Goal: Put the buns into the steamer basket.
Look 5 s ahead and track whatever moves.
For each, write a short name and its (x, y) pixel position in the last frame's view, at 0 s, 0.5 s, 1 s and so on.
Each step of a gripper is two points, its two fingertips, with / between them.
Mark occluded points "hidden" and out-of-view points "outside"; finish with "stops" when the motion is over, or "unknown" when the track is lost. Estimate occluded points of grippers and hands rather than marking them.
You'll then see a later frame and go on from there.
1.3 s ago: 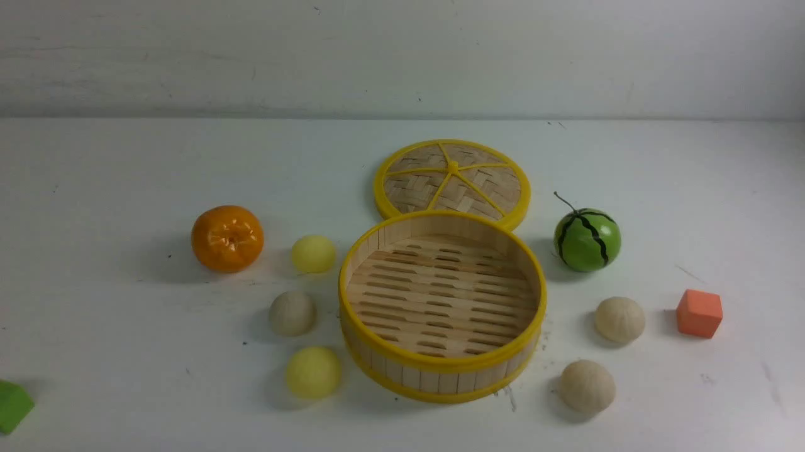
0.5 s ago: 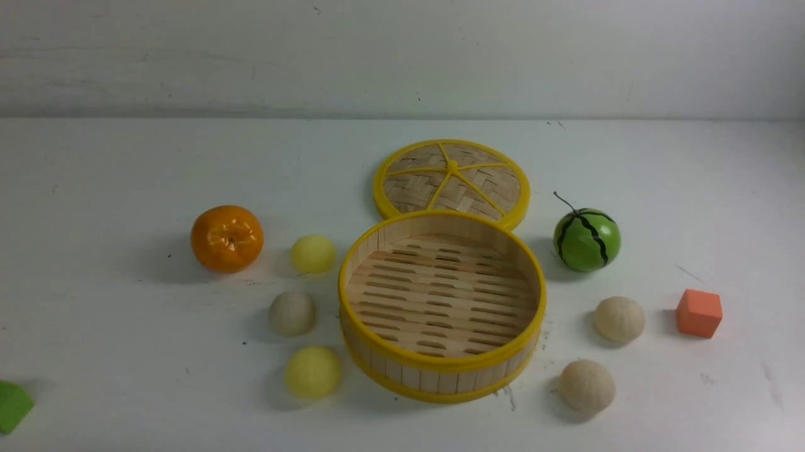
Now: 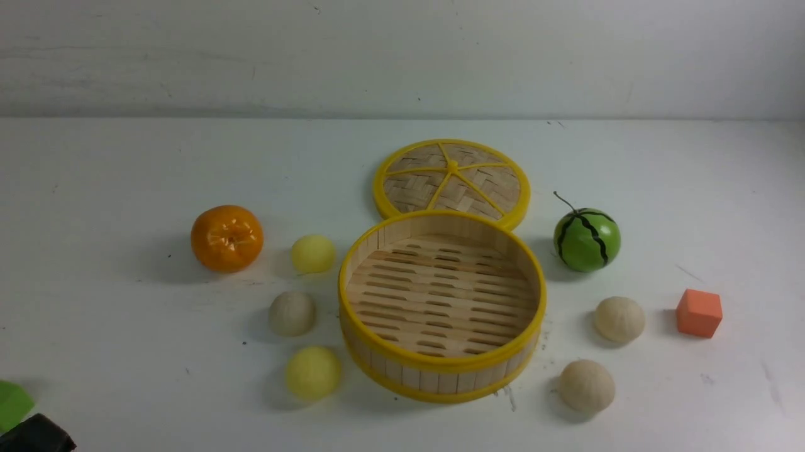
yellow bun: (313, 373) (313, 373) (313, 373) (313, 373) (313, 373) (313, 373) (313, 376) (318, 364) (353, 293) (395, 259) (390, 258)
robot's left gripper: (44, 440)/(47, 433) outside (287, 405)/(287, 405) (308, 367)/(322, 372) (302, 335)/(327, 342) (304, 342)/(328, 349) (305, 357)/(328, 364) (309, 367)/(313, 368) (371, 260)/(371, 260) (392, 243)/(392, 243) (372, 247)/(401, 258)

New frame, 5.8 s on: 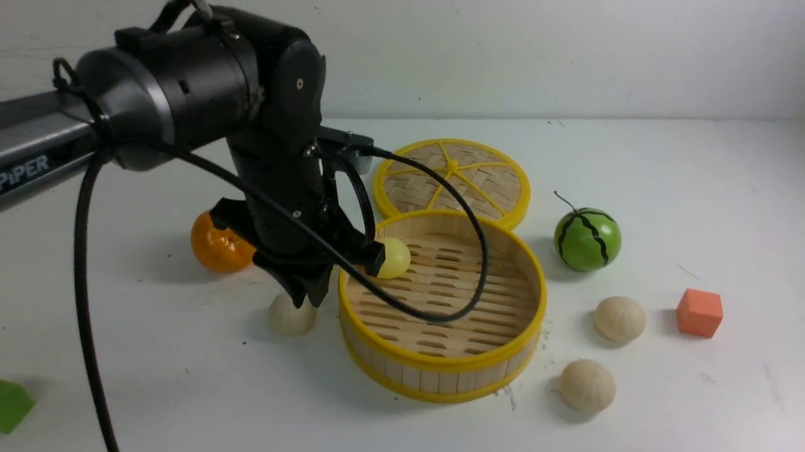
white bun: (292, 313) (292, 313) (292, 313) (292, 317) (292, 315) (291, 314) (324, 311) (380, 306) (392, 313) stops
robot's left gripper: (302, 288)/(316, 292) (280, 293)/(304, 297) (281, 288)/(304, 294) (280, 303)/(302, 309) (280, 298)/(303, 303) (283, 304)/(304, 309) (283, 281)/(283, 281) (386, 291)/(386, 291) (372, 285)/(411, 303) (318, 214)/(337, 219) (301, 229)/(326, 237)

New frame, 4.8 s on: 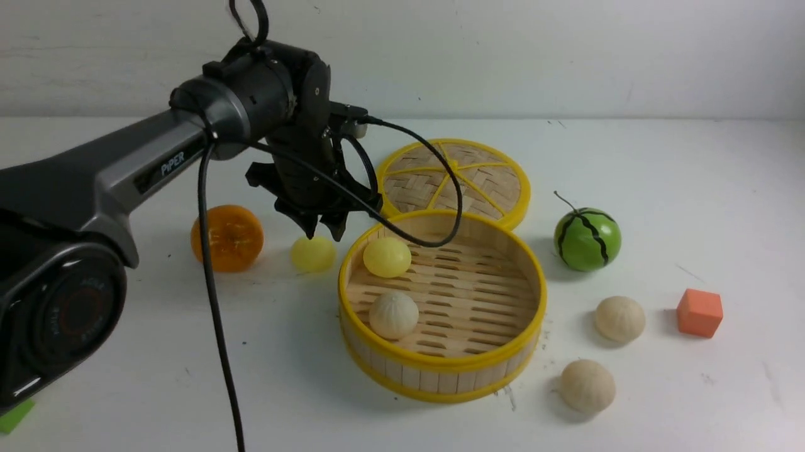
yellow bun: (313, 255) (313, 255) (304, 238) (296, 222) (309, 201) (394, 234) (445, 254) stops
robot's left gripper: (313, 226)/(338, 233) (305, 227)/(330, 235) (303, 235)/(322, 240) (308, 235)/(308, 235) (316, 182)/(316, 182) (443, 227)/(443, 227) (439, 229)/(466, 244) (393, 134)/(395, 134) (211, 263)/(211, 263) (121, 435)/(121, 435) (121, 450)/(121, 450)
robot's right gripper: outside outside outside outside outside outside outside outside outside outside (802, 405)/outside

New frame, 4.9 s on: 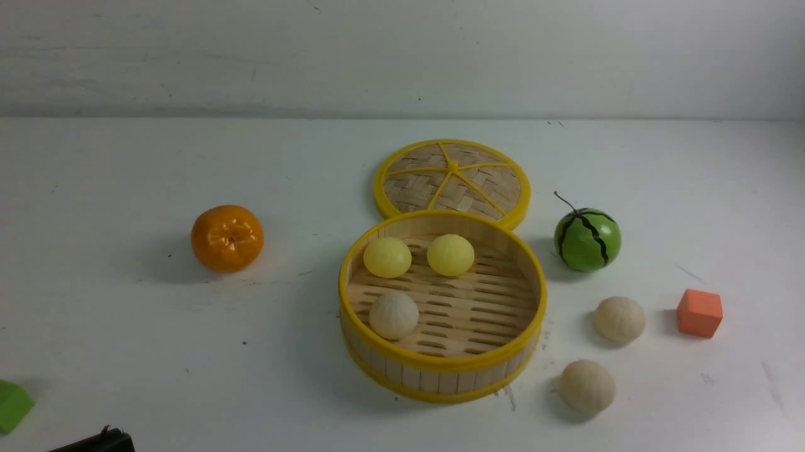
white bun: (586, 387) (586, 387) (586, 387) (586, 387) (587, 390) (591, 389) (565, 361) (530, 325) (496, 289) stops
robot's right gripper: outside (679, 413)/(706, 410) (580, 372)/(604, 365) (573, 363)/(596, 357) (571, 372)/(595, 366) (587, 376)/(589, 375) (534, 270)/(537, 270) (494, 268)/(500, 268) (517, 249)/(561, 240) (635, 284)/(660, 286) (608, 302)/(634, 305)

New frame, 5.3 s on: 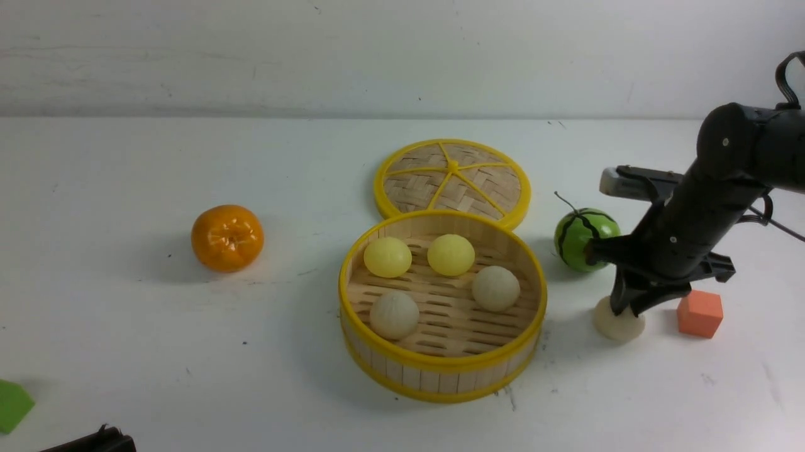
white bun: (619, 319) (538, 311) (471, 305) (464, 311) (457, 317) stops
robot's left gripper: (117, 447)/outside (116, 447)/outside (115, 446)/outside (115, 445)/outside (114, 445)/outside (114, 445)/outside (113, 444)/outside (112, 443)/outside (111, 443)/outside (110, 442)/outside (23, 435)/(25, 435)
robot's right gripper: (611, 306)/(628, 308) (622, 279)/(625, 280) (467, 296)/(470, 295) (444, 306)/(485, 301) (599, 304)/(603, 304) (706, 367)/(706, 367) outside outside outside stops

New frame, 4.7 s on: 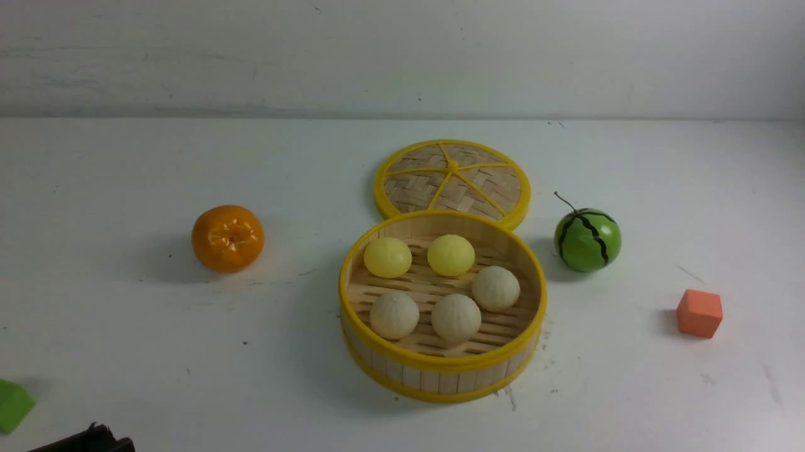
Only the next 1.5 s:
robot's left gripper: (106, 444)/outside outside outside outside

